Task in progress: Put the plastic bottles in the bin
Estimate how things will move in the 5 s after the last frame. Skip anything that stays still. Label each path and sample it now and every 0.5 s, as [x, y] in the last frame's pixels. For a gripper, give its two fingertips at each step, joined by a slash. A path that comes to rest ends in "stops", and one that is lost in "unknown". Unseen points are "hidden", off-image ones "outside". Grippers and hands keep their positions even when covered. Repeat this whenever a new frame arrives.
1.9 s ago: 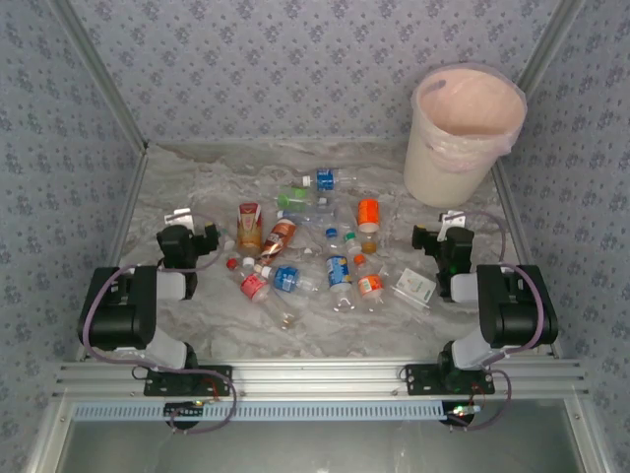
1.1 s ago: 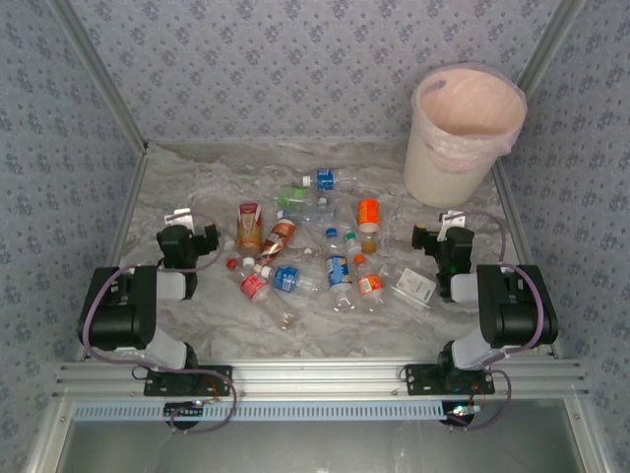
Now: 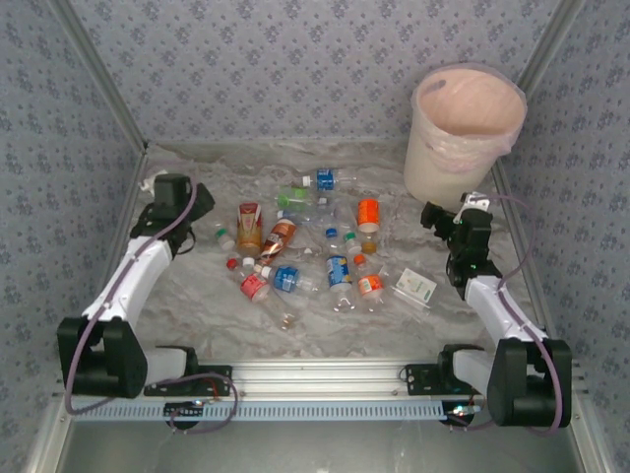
clear bottle with green neck ring: [212, 225] [211, 224] [210, 220] [207, 205] [239, 196] [310, 197] [342, 199] [348, 198] [374, 168] [435, 105] [458, 98]
robot's left gripper: [169, 214]/[199, 195] [204, 246]/[228, 234] [210, 244]/[229, 234] [213, 239]/[224, 234] [231, 215]/[243, 212] [304, 227]/[315, 232] [333, 217]/[343, 224] [339, 221]/[349, 228] [334, 214]/[356, 228] [281, 210]/[314, 217] [250, 224]/[283, 220]
robot's right gripper: [433, 205]/[467, 216] [428, 217]/[461, 229] [423, 218]/[455, 229] [416, 220]/[449, 230] [394, 215]/[424, 224] [362, 197]/[384, 204] [347, 191]/[368, 199] [345, 190]/[359, 197] [353, 177]/[366, 182] [441, 76]/[459, 83] [456, 97]/[474, 104]

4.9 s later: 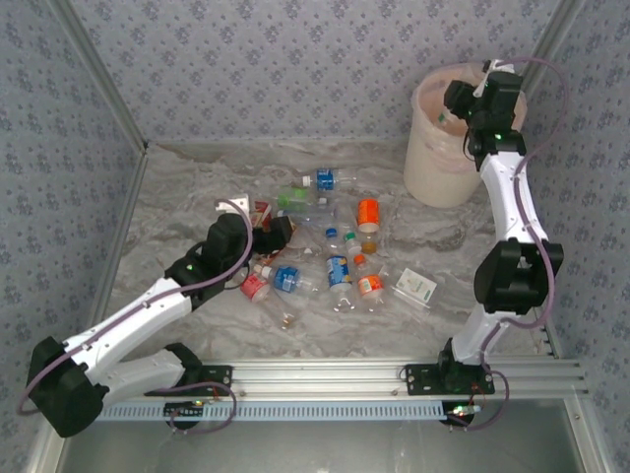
tea bottle with red and gold label: [254, 230] [254, 230] [254, 230] [254, 230] [254, 230] [254, 230] [252, 229] [243, 228] [243, 226] [243, 226] [248, 218]
cream bin with plastic liner: [462, 135] [458, 137] [453, 139] stops
robot's left gripper: [252, 223]/[284, 219] [249, 227]/[281, 222] [253, 229]/[284, 224] [230, 243]/[262, 230] [205, 252]/[238, 238] [216, 248]/[249, 239] [231, 235]/[262, 231] [225, 233]/[254, 229] [232, 235]/[258, 232] [230, 235]/[255, 232] [233, 230]/[252, 229]
robot's right gripper: [457, 86]/[475, 93] [450, 113]/[468, 119] [434, 118]/[458, 125] [422, 114]/[453, 119] [437, 122]/[473, 129] [397, 186]/[431, 189] [395, 186]/[429, 191] [396, 188]/[430, 193] [390, 189]/[423, 194] stops

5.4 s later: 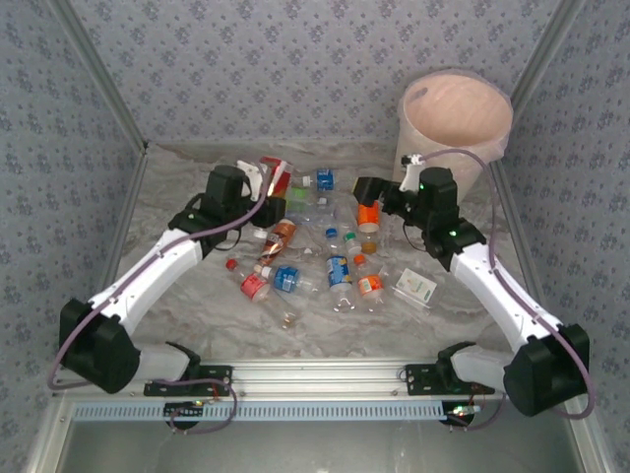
tea bottle with red and gold label: [270, 195] [297, 201] [316, 204] [321, 202] [348, 166] [398, 108] [451, 97] [452, 115] [445, 133] hidden hidden
robot's left gripper: [261, 198]/[281, 203] [299, 205]/[316, 216] [309, 206]/[326, 218] [312, 202]/[330, 214] [296, 197]/[328, 211] [232, 220]/[269, 216] [225, 227]/[260, 219] [222, 229]/[258, 220] [218, 231]/[253, 220] [218, 234]/[253, 223] [220, 236]/[253, 223]
robot's right gripper: [357, 182]/[384, 187] [319, 180]/[340, 181] [312, 177]/[329, 180] [314, 172]/[329, 175] [334, 151]/[352, 153] [397, 80]/[420, 84] [456, 62]/[481, 69] [450, 106]/[475, 109] [431, 122]/[462, 124] [430, 112]/[469, 116] [430, 142]/[470, 148]

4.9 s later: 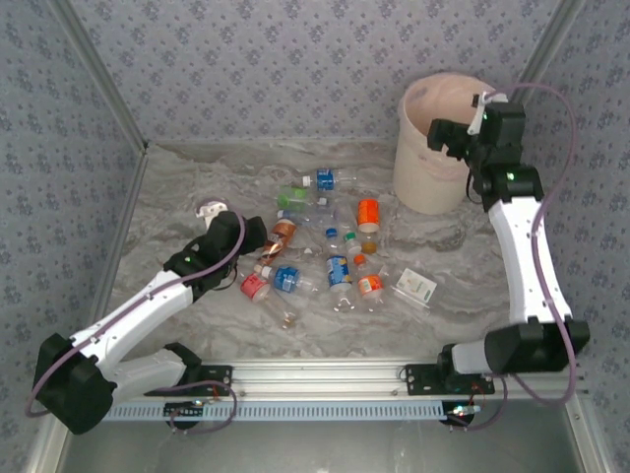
clear bottle with orange cap: [369, 284] [369, 284] [368, 284] [366, 283] [371, 280] [376, 261] [379, 210] [421, 133] hidden hidden hidden
square clear bottle with white label: [411, 286] [411, 286] [411, 286] [413, 287] [427, 289] [434, 289] stops
robot's left gripper: [220, 236]/[254, 223] [218, 240]/[250, 224] [219, 243]/[251, 226] [219, 244]/[251, 228] [219, 245]/[251, 229] [218, 247]/[250, 231] [216, 247]/[247, 230] [215, 248]/[245, 230] [213, 251]/[242, 230] [200, 266]/[226, 242] [196, 290]/[219, 262]
robot's right gripper: [439, 126]/[480, 134] [375, 222]/[408, 224] [354, 280]/[386, 282] [358, 281]/[383, 283] [361, 282]/[384, 283] [367, 266]/[386, 266] [365, 215]/[383, 214] [405, 120]/[424, 121] [458, 86]/[475, 90] [476, 108]/[493, 111] [482, 109]/[510, 113]

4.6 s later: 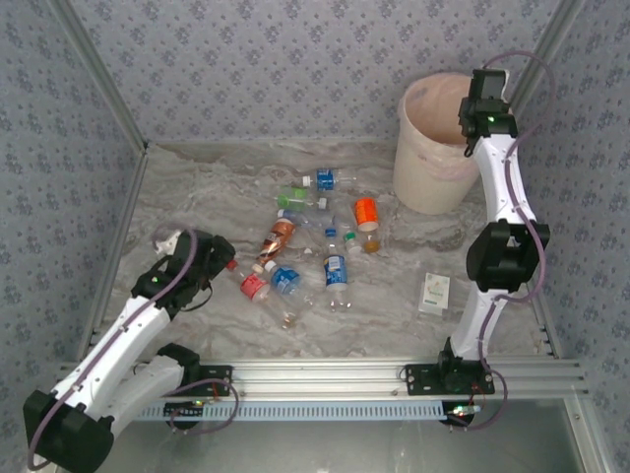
cola bottle with red cap: [263, 295] [263, 295] [263, 295] [263, 295] [263, 295] [263, 296] [260, 298] [257, 282] [282, 246] [306, 209] [324, 192]
robot's left gripper: [197, 274]/[222, 248] [197, 291]/[219, 262] [203, 294]/[224, 265] [217, 278]/[237, 252] [227, 283]/[248, 256] [236, 294]/[254, 269] [238, 289]/[251, 272] [223, 264]/[238, 250] [266, 184]/[283, 179] [312, 168]/[327, 170] [318, 166]/[332, 168]
robot's right gripper: [478, 109]/[496, 112] [482, 107]/[513, 112] [463, 103]/[503, 107] [396, 146]/[438, 145] [365, 192]/[401, 188] [366, 193]/[401, 189] [366, 196]/[401, 192] [356, 204]/[387, 200] [320, 215]/[343, 209] [299, 209]/[317, 198] [303, 201]/[315, 196]

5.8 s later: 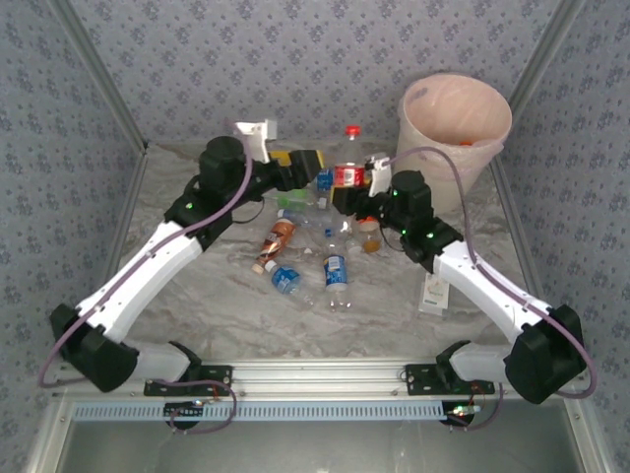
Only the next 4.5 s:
cola bottle with red cap: [346, 187] [402, 120] [450, 80] [456, 92] [454, 115] [451, 138] [449, 146] stops
robot's left gripper: [292, 155]/[319, 154] [233, 199]/[263, 185] [221, 215]/[250, 198] [205, 237]/[233, 218] [206, 238]/[233, 218] [213, 240]/[239, 220] [225, 243]/[251, 224] [230, 237]/[254, 222] [229, 243]/[253, 227] [226, 244]/[250, 228]
robot's right gripper: [333, 188]/[349, 184] [390, 116]/[409, 116] [438, 72]/[462, 73] [443, 71]/[465, 71] [444, 69]/[478, 70] [448, 77]/[490, 84] [431, 152]/[469, 166] [431, 255]/[466, 272] [420, 277]/[451, 295] [410, 283]/[442, 297]

